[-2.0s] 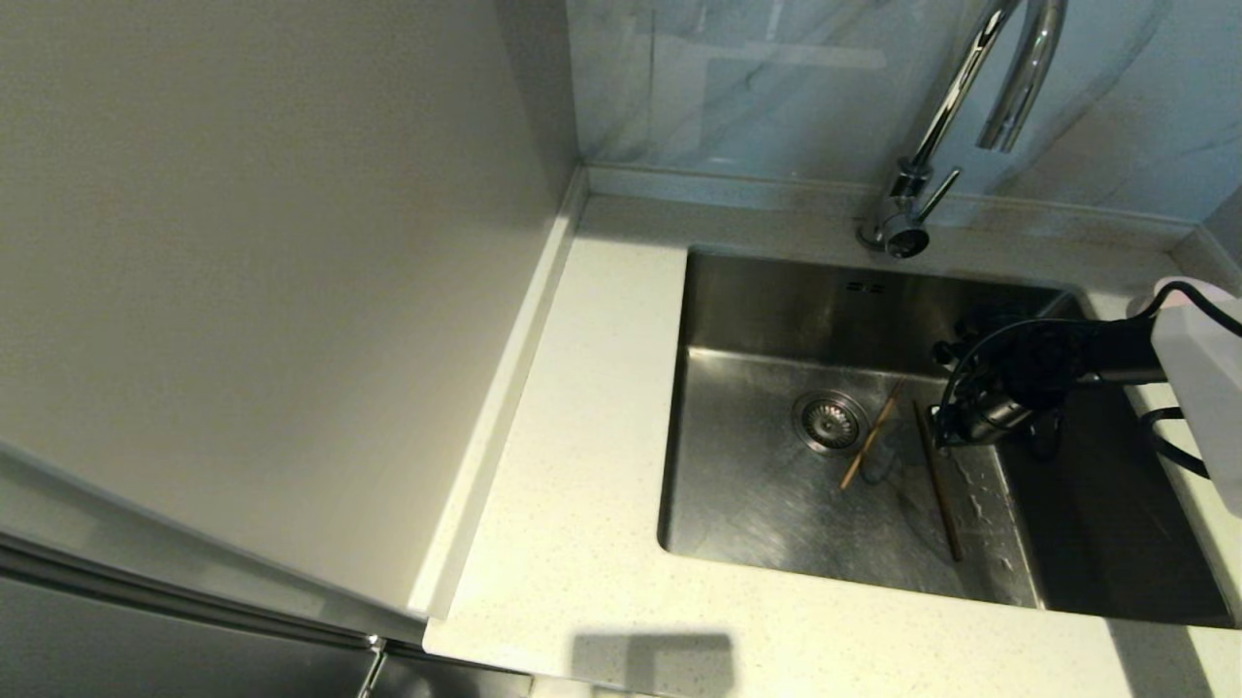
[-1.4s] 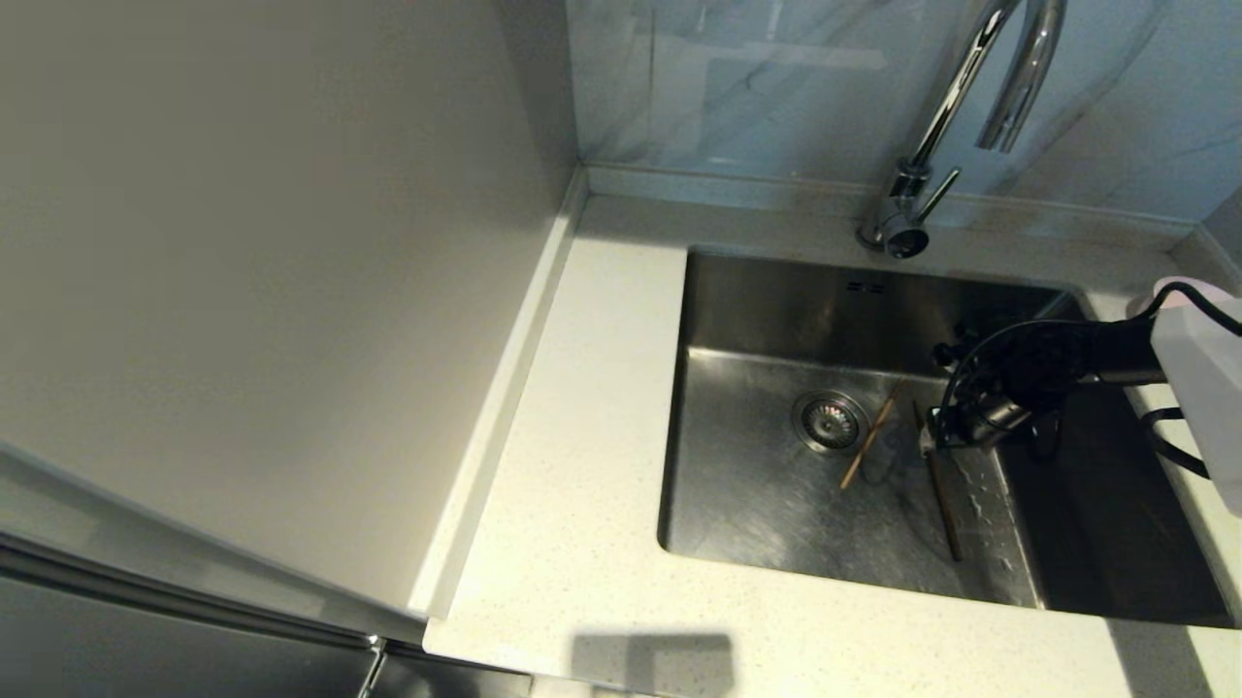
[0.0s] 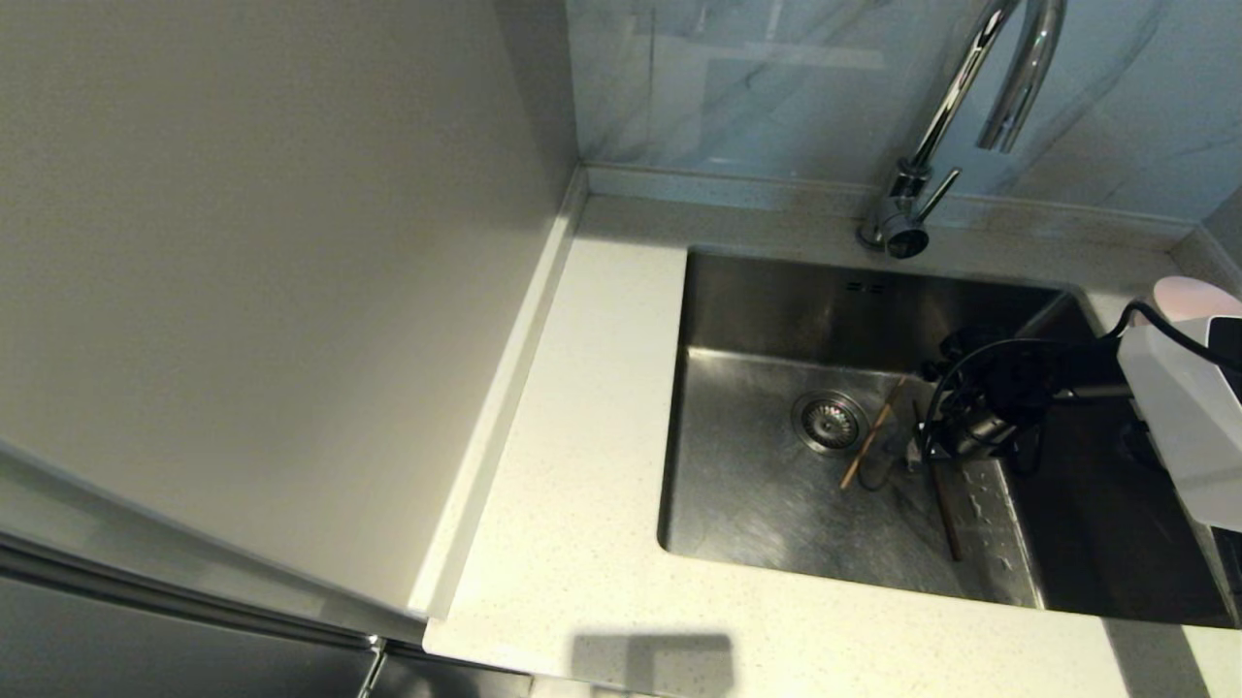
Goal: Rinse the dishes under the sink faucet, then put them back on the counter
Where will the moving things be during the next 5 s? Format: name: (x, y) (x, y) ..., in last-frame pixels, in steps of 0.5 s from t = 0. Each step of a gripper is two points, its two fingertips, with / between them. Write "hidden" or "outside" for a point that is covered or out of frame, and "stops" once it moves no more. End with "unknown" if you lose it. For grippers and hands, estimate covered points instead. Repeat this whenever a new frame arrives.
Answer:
dark wooden chopstick: (935, 479) (941, 480) (948, 476) (961, 464) (976, 442) (1004, 421) (1054, 378) (1148, 305) (1236, 260) hidden hidden
robot's right gripper: (916, 465)/(967, 462) (937, 470)/(940, 470) (942, 467)/(945, 467) (956, 450)/(959, 450) (972, 432)/(976, 432) (993, 407)/(997, 407) (1037, 378)/(1042, 378) (1151, 293)/(1156, 293) outside outside outside

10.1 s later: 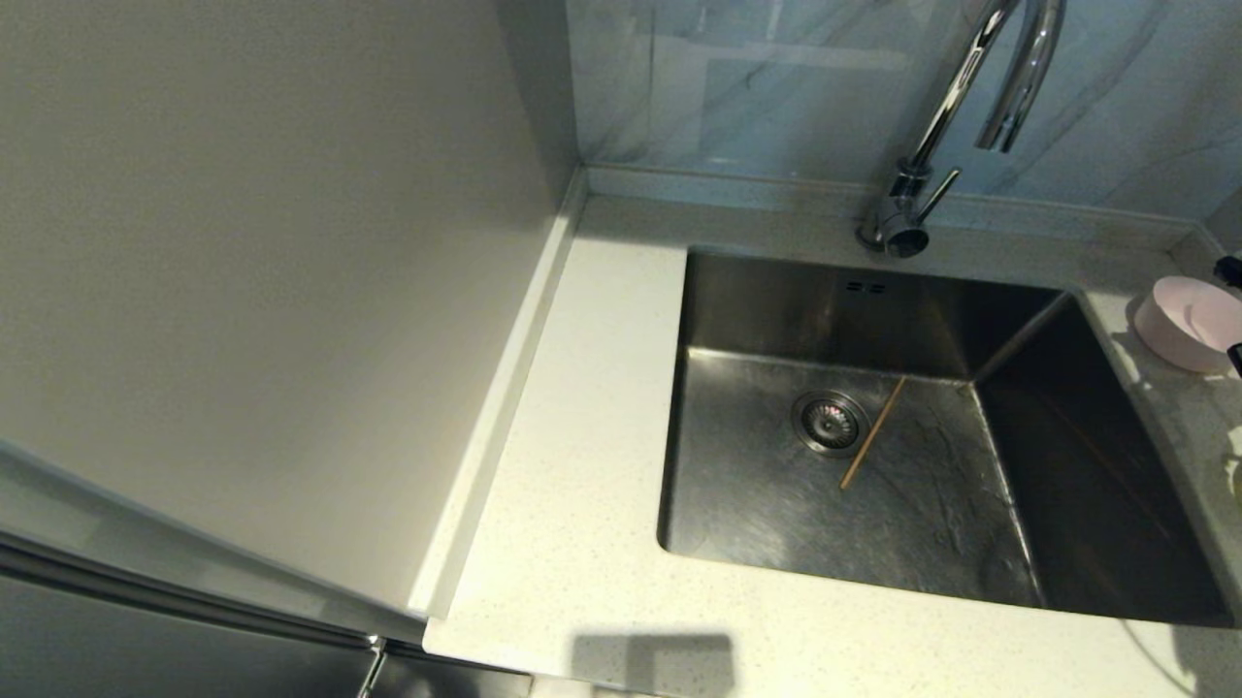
robot's right gripper: outside outside outside outside (1231, 390)/outside (1222, 391)/outside (1219, 332)/outside (1147, 295)/(1218, 285) (1160, 343)/(1163, 344) (1135, 361)/(1138, 362) (1043, 377)/(1046, 378)

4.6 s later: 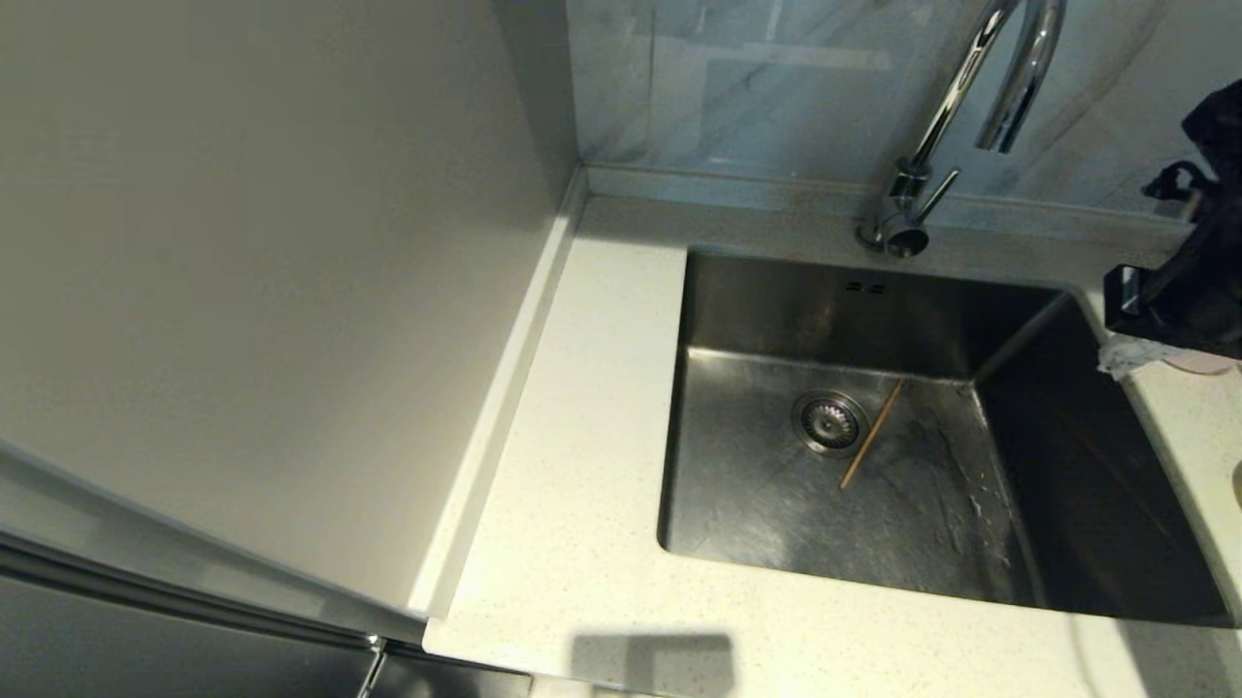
robot's right gripper: (1111, 366)/(1114, 366) (1031, 376)/(1033, 377) (980, 382)/(982, 383) (959, 403)/(961, 404) (949, 406)/(951, 407) (925, 412)/(975, 422) (893, 407)/(959, 425) (878, 424)/(947, 443) (867, 427)/(938, 444) (853, 423)/(922, 437) (851, 421)/(921, 434)

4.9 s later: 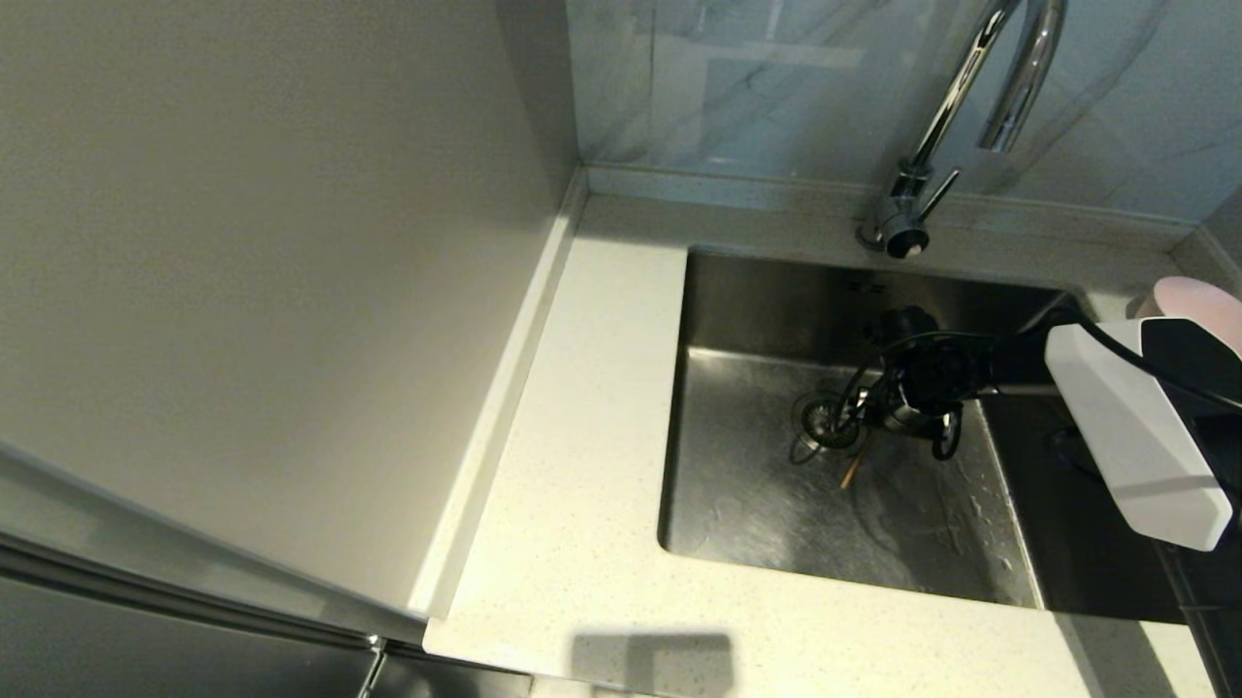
robot's right gripper: (852, 423)/(922, 437) (852, 426)/(922, 438) (854, 430)/(924, 439) (868, 429)/(911, 434) (894, 432)/(896, 432) (912, 424)/(914, 424) (911, 419)/(923, 420) (891, 418)/(941, 423) (888, 423)/(951, 430) (887, 430)/(956, 436) (898, 434)/(949, 438)

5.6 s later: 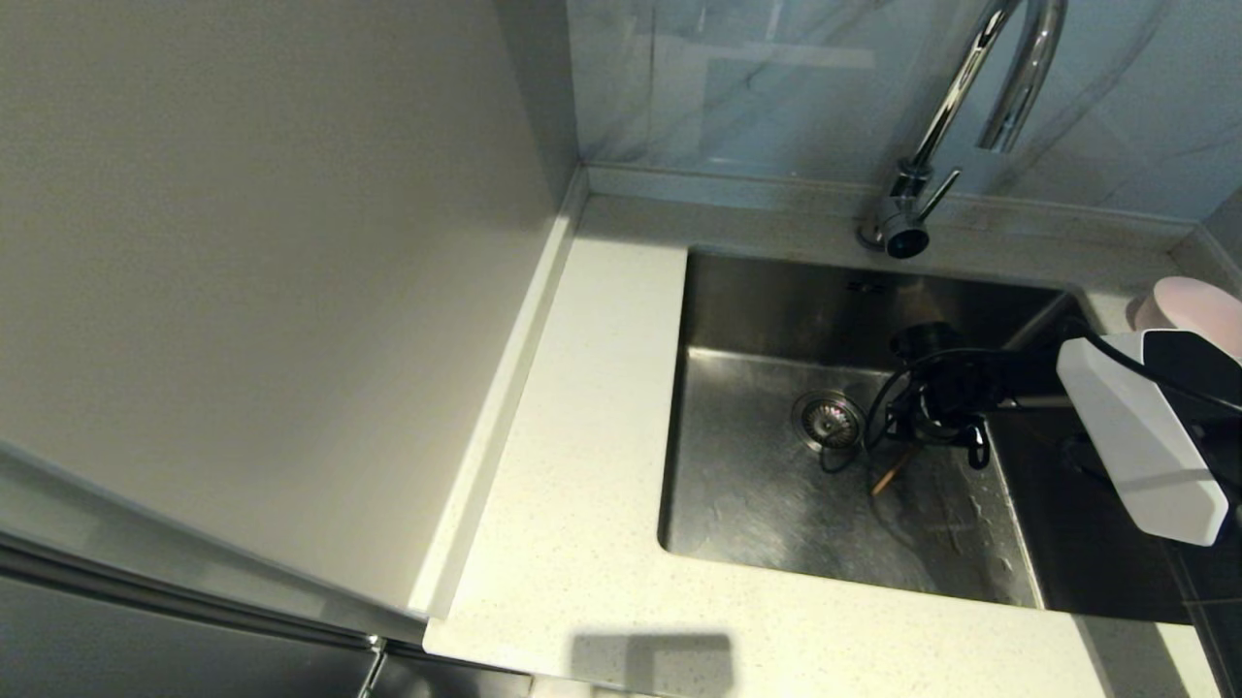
robot's right gripper: (924, 441)/(926, 441) (944, 431)/(946, 431) (965, 416)/(967, 416) (964, 411)/(967, 411) (945, 416)/(971, 420) (933, 419)/(992, 437) (926, 415)/(992, 448) (913, 420)/(980, 451) (911, 434)/(978, 463) (928, 448)/(953, 458) (943, 450)/(944, 451)

